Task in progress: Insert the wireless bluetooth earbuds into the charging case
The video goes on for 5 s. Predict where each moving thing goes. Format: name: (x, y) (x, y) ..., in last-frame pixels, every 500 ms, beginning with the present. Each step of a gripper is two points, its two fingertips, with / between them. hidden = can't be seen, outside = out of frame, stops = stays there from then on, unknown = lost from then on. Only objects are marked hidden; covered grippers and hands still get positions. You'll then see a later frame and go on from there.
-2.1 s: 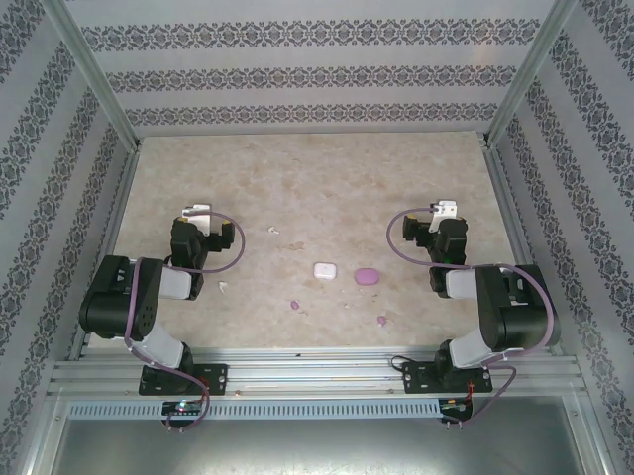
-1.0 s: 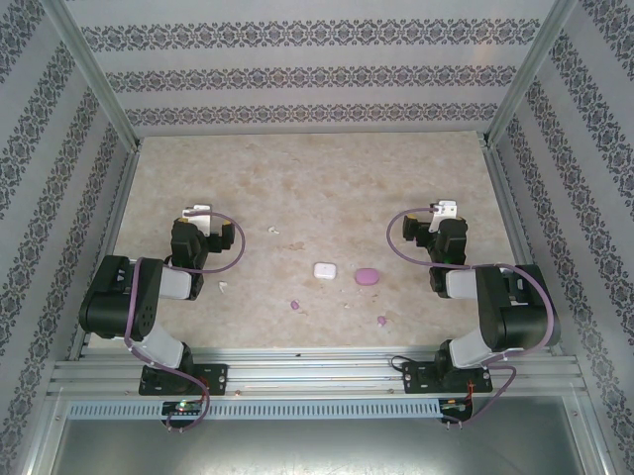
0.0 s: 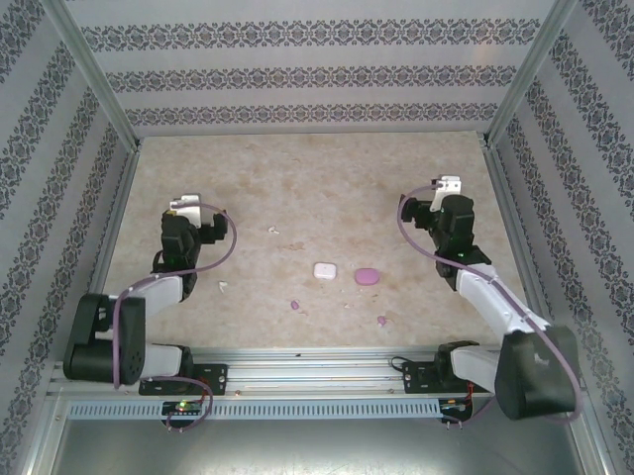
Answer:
white charging case: (325, 270) (325, 270) (325, 270) (325, 270) (326, 270) (322, 260) (318, 248) (315, 237) (319, 227) (320, 207) (321, 200)
robot's left gripper: (181, 209)/(217, 209) (208, 232)/(233, 228) (242, 268)/(265, 265) (250, 273)/(272, 270) (252, 273)/(274, 270) (269, 266)/(282, 267) (294, 253)/(306, 260) (310, 237)/(320, 244) (318, 223)/(322, 226) (320, 206)/(323, 209) (323, 201)/(324, 203)
robot's right gripper: (408, 195)/(444, 197) (342, 257)/(377, 255) (314, 260)/(348, 260) (311, 268)/(344, 267) (313, 273)/(338, 272) (317, 271)/(337, 272) (308, 244)/(328, 249) (304, 231)/(323, 238) (306, 221)/(326, 230) (338, 197)/(351, 204) (329, 193)/(333, 196)

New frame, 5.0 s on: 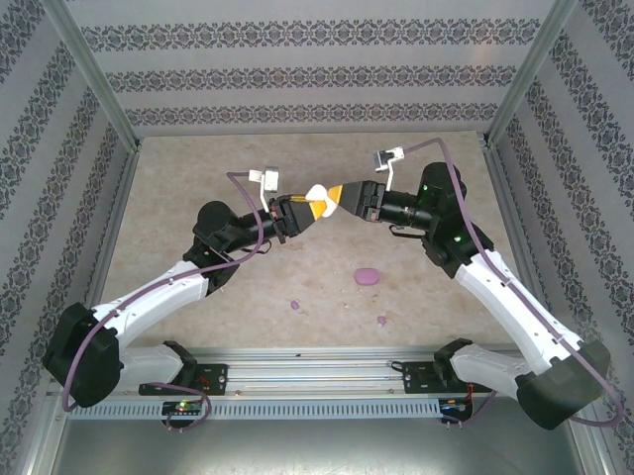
white charging case: (321, 200) (318, 195) (316, 201) (310, 210) (299, 218) (294, 220) (290, 219) (291, 220) (286, 223) (277, 235) (232, 243)
robot's left gripper: (323, 200)/(324, 203) (321, 195)/(321, 197) (315, 198)/(315, 201) (285, 202)/(287, 217) (291, 215)/(292, 227) (293, 220)/(294, 224) (289, 225)/(290, 231) (286, 218)/(287, 223) (281, 223)/(282, 226) (276, 238)/(278, 242) (232, 246)/(237, 250)
robot's right gripper: (329, 193)/(333, 196) (324, 199)/(326, 199) (325, 203)/(326, 203) (320, 212)/(322, 210) (308, 219)/(310, 216) (302, 222)/(304, 219) (298, 219)/(300, 217) (299, 221)/(300, 219) (293, 222)/(295, 218) (285, 210)/(297, 208) (283, 217)/(298, 217)

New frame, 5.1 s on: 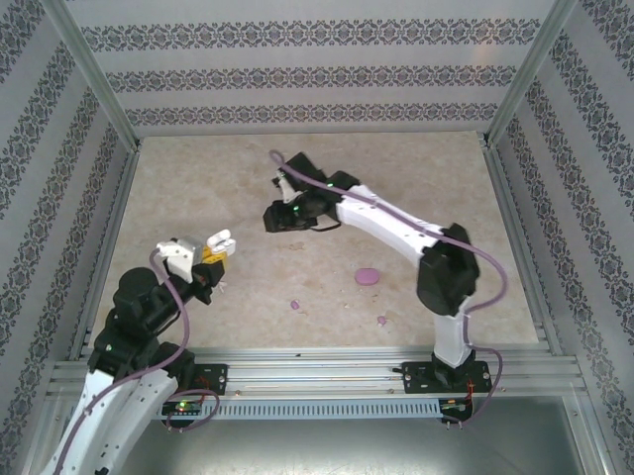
white charging case: (221, 244) (183, 255) (175, 257) (176, 258) (181, 259) (205, 261) (244, 253) (268, 250) (269, 253) (274, 248) (279, 242)
white earbud: (223, 286) (223, 286) (223, 286) hidden hidden hidden hidden (327, 271) (326, 271) hidden hidden
robot's left gripper: (219, 250)/(224, 253) (174, 261)/(181, 262) (174, 264)/(181, 265) (174, 264)/(181, 265) (178, 265)/(184, 266) (204, 266)/(210, 268) (247, 248)/(251, 250) (264, 256)/(268, 258) (267, 260)/(270, 264) (270, 264)/(273, 268) (275, 255)/(278, 258)
robot's right gripper: (269, 227)/(282, 226) (218, 279)/(235, 275) (222, 280)/(240, 277) (216, 284)/(234, 280) (226, 285)/(236, 282) (261, 284)/(268, 282) (325, 268)/(332, 267) (321, 270)/(336, 269) (318, 268)/(330, 267) (324, 267)/(330, 266) (320, 237)/(327, 236)

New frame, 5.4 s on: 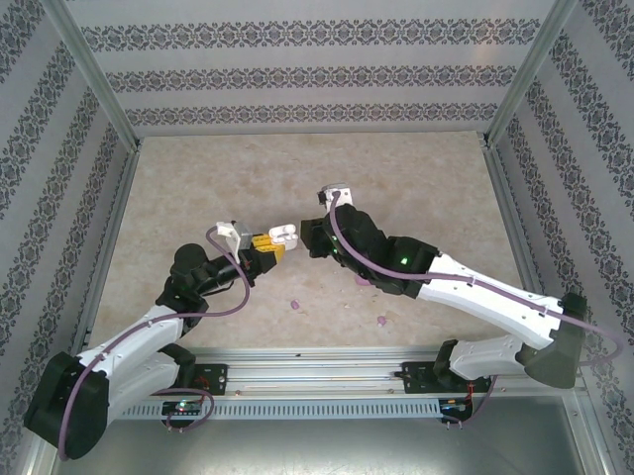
white charging case: (283, 237) (281, 237) (278, 236) (277, 233) (278, 235) (276, 236) (264, 235) (247, 247) (245, 253) (246, 257) (248, 258)
white earbud: hidden hidden hidden hidden hidden hidden (267, 237) (254, 248) (252, 253) (253, 257) (255, 258)
robot's left gripper: (279, 241)/(282, 245) (275, 235)/(278, 239) (276, 236)/(279, 240) (274, 236)/(278, 240) (274, 238)/(278, 242) (273, 239)/(277, 243) (263, 238)/(267, 241) (242, 253)/(247, 256) (241, 260)/(246, 263) stops
robot's right gripper: (306, 223)/(312, 222) (279, 223)/(286, 222) (274, 224)/(280, 223) (272, 228)/(277, 228) (270, 234)/(278, 234) (269, 236)/(281, 235) (269, 223)/(284, 222) (278, 217)/(294, 216) (253, 226)/(268, 220) (265, 233)/(278, 225) (271, 232)/(277, 229)

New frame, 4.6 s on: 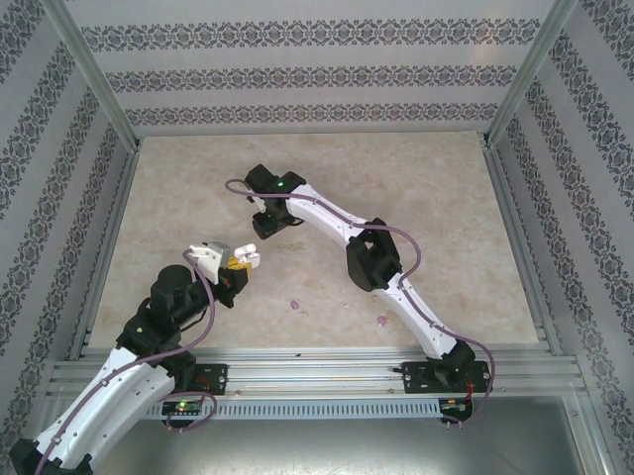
white charging case: (247, 257) (248, 258) (256, 255) (262, 251) (263, 250) (265, 252) (264, 254) (263, 257) (272, 263) (283, 267) (286, 261)
white earbud: (254, 257) (255, 258) (263, 255) (269, 252) (270, 251) (272, 253) (271, 255) (270, 258) (279, 264) (289, 270) hidden
robot's left gripper: (244, 262)/(249, 264) (245, 262)/(249, 265) (252, 257)/(257, 260) (260, 255)/(264, 257) (259, 253)/(263, 256) (261, 255)/(266, 258) (261, 259)/(265, 262) (259, 262)/(263, 265) (266, 268)/(270, 271) (282, 269)/(284, 273) (286, 262)/(288, 265)
robot's right gripper: (265, 233)/(278, 225) (273, 232)/(277, 229) (298, 265)/(301, 264) (305, 264)/(313, 266) (321, 265)/(333, 267) (308, 264)/(320, 266) (302, 266)/(314, 268) (306, 267)/(312, 267) (311, 252)/(315, 251) (309, 243)/(313, 241) (299, 247)/(302, 245)

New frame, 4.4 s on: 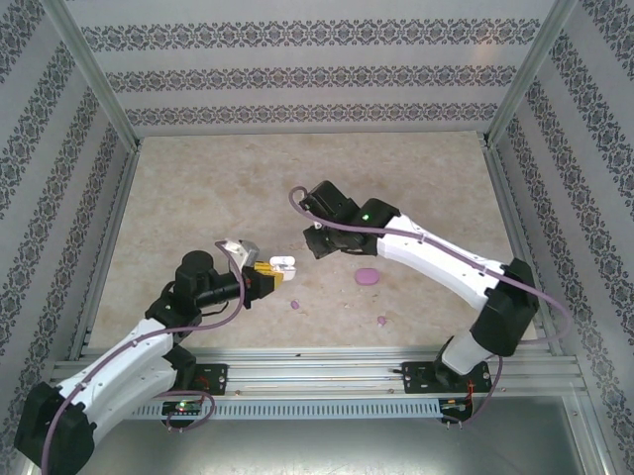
white charging case: (282, 268) (285, 262) (288, 256) (288, 255) (289, 255) (289, 254) (290, 252) stops
robot's left gripper: (278, 271)/(281, 274) (286, 262)/(288, 266) (286, 259)/(288, 262) (285, 257)/(288, 261) (285, 258)/(288, 261) (285, 258)/(288, 261) (286, 255)/(289, 258) stops
robot's right gripper: (314, 240)/(318, 239) (299, 246)/(302, 244) (298, 251)/(301, 249) (299, 255)/(302, 252) (295, 260)/(301, 254) (291, 263)/(301, 254) (291, 249)/(305, 241) (297, 247)/(305, 244) (298, 250)/(306, 247) (301, 247)/(307, 245) (301, 246)/(306, 244)

